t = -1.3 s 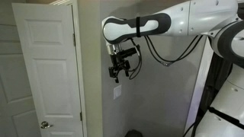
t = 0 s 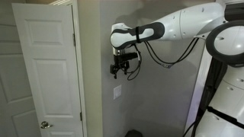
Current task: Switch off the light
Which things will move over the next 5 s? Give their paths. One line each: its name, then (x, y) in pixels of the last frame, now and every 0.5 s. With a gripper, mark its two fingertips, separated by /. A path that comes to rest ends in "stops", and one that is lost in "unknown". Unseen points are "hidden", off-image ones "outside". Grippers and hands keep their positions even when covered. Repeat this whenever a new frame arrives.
black robot gripper: (116, 79)/(126, 75) (119, 82)/(129, 78) (122, 85)/(132, 81) (123, 89)/(131, 85) (123, 93)/(130, 88) (122, 95)/(128, 91) (119, 96)/(123, 94) (120, 96)/(122, 93) (122, 96)/(122, 92) (120, 96)/(120, 92) (117, 97)/(117, 93)

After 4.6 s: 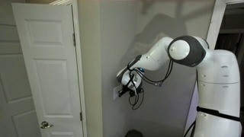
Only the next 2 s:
black robot gripper: (119, 96)/(119, 92) (117, 97)/(117, 93) (122, 100)/(122, 96) (127, 103)/(127, 99) (129, 104)/(128, 100)

